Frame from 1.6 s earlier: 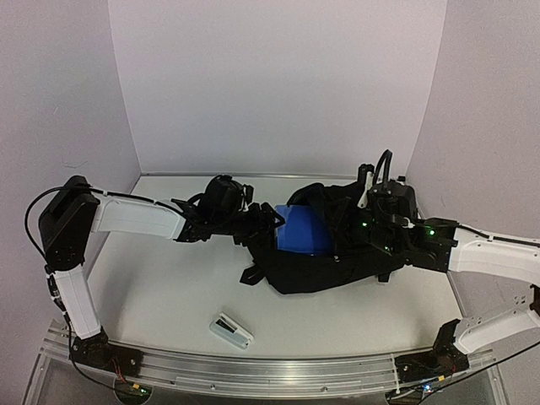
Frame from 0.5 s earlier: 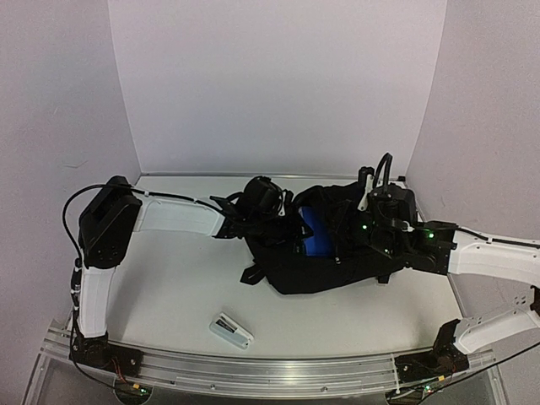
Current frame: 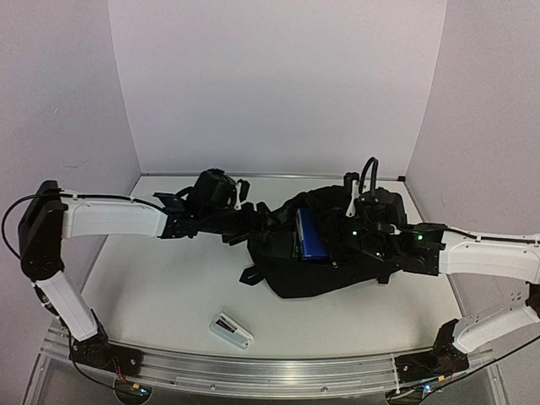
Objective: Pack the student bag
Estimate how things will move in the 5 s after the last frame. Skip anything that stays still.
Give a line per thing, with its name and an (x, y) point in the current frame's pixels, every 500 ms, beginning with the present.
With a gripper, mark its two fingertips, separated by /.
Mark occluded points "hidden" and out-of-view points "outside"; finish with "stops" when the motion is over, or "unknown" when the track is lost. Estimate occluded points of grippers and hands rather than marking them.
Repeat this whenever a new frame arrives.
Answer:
black backpack: (323, 242) (324, 242) (324, 242) (323, 242) (323, 241) (322, 241) (322, 241) (321, 242) (318, 243) (315, 245) (311, 247)
left gripper: (279, 223)/(261, 235) (269, 228)/(254, 242) (259, 234)/(248, 250) (255, 238)/(249, 250) (255, 241)/(253, 246) (255, 241)/(254, 245) (255, 241)/(254, 245) (253, 241)/(252, 244) (249, 239)/(248, 243) (245, 238)/(244, 242) (239, 242)/(239, 250)
right gripper: (316, 219)/(316, 224) (317, 221)/(319, 229) (318, 223)/(322, 235) (329, 240)/(336, 253) (344, 264)/(355, 276) (342, 272)/(356, 283) (338, 274)/(353, 283) (327, 274)/(339, 281) (304, 272)/(312, 279) (281, 271)/(286, 277) (265, 266)/(269, 272)

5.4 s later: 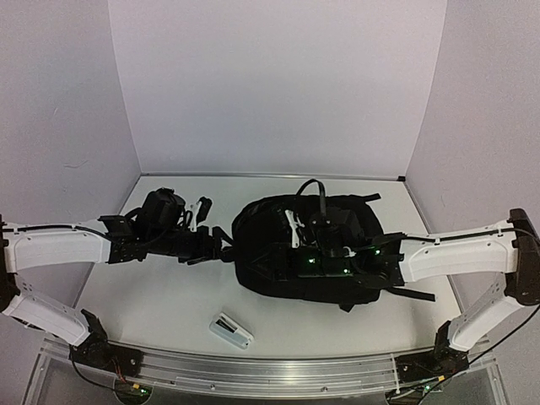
left gripper: (235, 245)/(235, 256) (250, 263)/(249, 269) (256, 262)/(256, 267) (258, 262)/(257, 267) (255, 260)/(254, 264) (251, 254)/(250, 258) (244, 247)/(243, 251) (235, 237)/(234, 241) (225, 225)/(224, 229) stops
right gripper: (252, 263)/(257, 269) (285, 238)/(293, 252) (291, 238)/(301, 253) (291, 242)/(301, 256) (278, 267)/(289, 281) (267, 272)/(281, 288) (267, 279)/(279, 293) (273, 280)/(284, 296) (280, 281)/(290, 299) (260, 273)/(270, 291) (238, 264)/(249, 283)

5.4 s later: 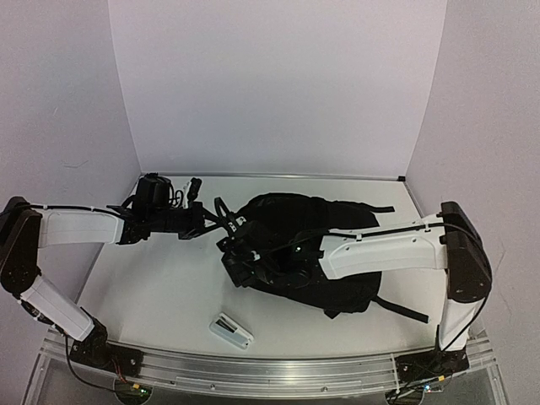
black backpack: (305, 251) (305, 251) (308, 252) (308, 256) (310, 262) (309, 268) (309, 273) stops
left gripper: (224, 221)/(223, 224) (223, 222)/(222, 225) (222, 223)/(221, 227) (224, 225)/(223, 229) (229, 224)/(229, 227) (234, 222)/(234, 225) (238, 219)/(237, 223) (238, 219)/(237, 222) (239, 218)/(238, 222) (248, 216)/(247, 220) (271, 216)/(270, 219)
right gripper: (223, 258)/(234, 278) (227, 260)/(238, 277) (242, 267)/(253, 288) (258, 278)/(270, 301) (270, 299)/(280, 310) (274, 312)/(282, 319) (267, 297)/(283, 314) (232, 284)/(243, 302) (217, 286)/(221, 305) (221, 289)/(223, 311) (238, 289)/(247, 313)

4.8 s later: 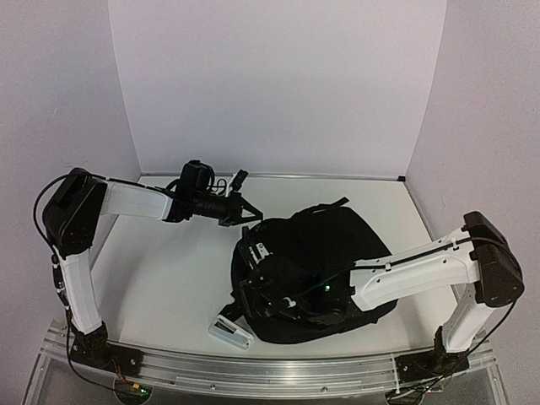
black backpack: (309, 274) (307, 278) (310, 279) (317, 274) (316, 266) (305, 263) (303, 263) (287, 259) (274, 254) stops
left gripper: (262, 214)/(262, 218) (279, 216)/(278, 220) (290, 213)/(289, 216) (277, 185)/(276, 188) (242, 171)/(235, 179) (215, 213)/(192, 231) (231, 232)/(214, 250) (218, 231)/(210, 241) (210, 223)/(205, 232) (214, 226)/(204, 241) (215, 246)/(209, 255)
right gripper: (239, 289)/(247, 313) (235, 290)/(245, 314) (236, 287)/(246, 312) (244, 269)/(250, 294) (242, 242)/(244, 264) (229, 209)/(231, 230) (266, 178)/(268, 200) (283, 208)/(289, 227) (289, 238)/(299, 255) (266, 252)/(275, 269) (252, 252)/(260, 269)

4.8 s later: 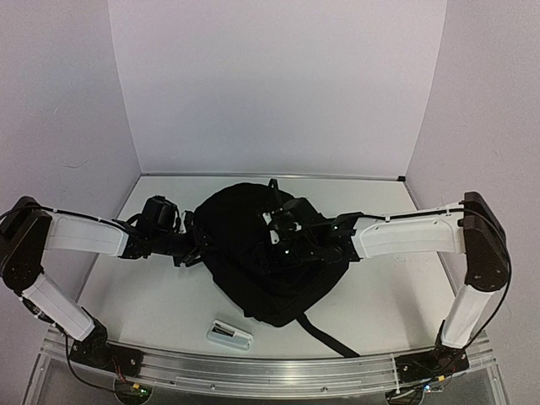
black backpack: (271, 251) (271, 251) (270, 251) (267, 252) (265, 255) (265, 257) (264, 257) (264, 257) (262, 257) (250, 253) (250, 249)
left gripper: (215, 245)/(207, 257) (215, 248)/(213, 252) (214, 248)/(211, 252) (209, 247)/(206, 251) (204, 248)/(202, 253) (207, 250)/(205, 254) (225, 246)/(221, 251) (242, 243)/(236, 247) (255, 239)/(248, 243) (241, 234)/(235, 238) (243, 230)/(239, 235)
right gripper: (253, 253)/(262, 270) (249, 251)/(257, 266) (251, 248)/(256, 256) (265, 230)/(268, 235) (287, 214)/(288, 218) (296, 215)/(298, 220) (309, 229)/(312, 237) (321, 243)/(327, 254) (331, 252)/(337, 265) (317, 224)/(321, 240) (318, 208)/(324, 217)

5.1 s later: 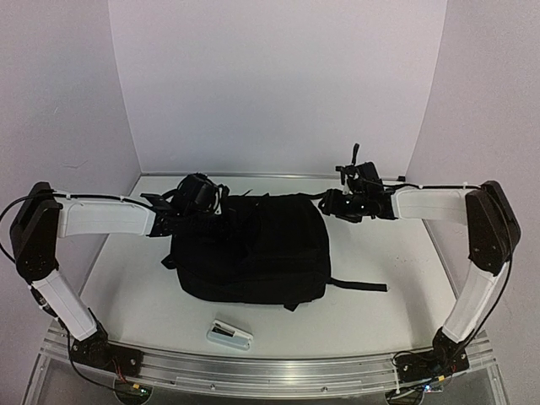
black backpack: (251, 249) (251, 249) (251, 249) (251, 248) (251, 248) (251, 247) (255, 247) (259, 248) stops
left gripper: (244, 230)/(240, 235) (242, 232)/(238, 237) (238, 234)/(235, 239) (237, 233)/(233, 240) (235, 231)/(231, 240) (234, 229)/(228, 240) (236, 286)/(228, 296) (244, 333)/(230, 340) (254, 345)/(233, 349) (249, 350)/(232, 351) (235, 348)/(225, 337)
right gripper: (318, 205)/(325, 213) (277, 201)/(279, 215) (229, 216)/(235, 227) (232, 216)/(238, 225) (241, 215)/(246, 223) (249, 213)/(254, 220) (262, 215)/(266, 221) (272, 215)/(276, 222) (277, 214)/(280, 221) stops

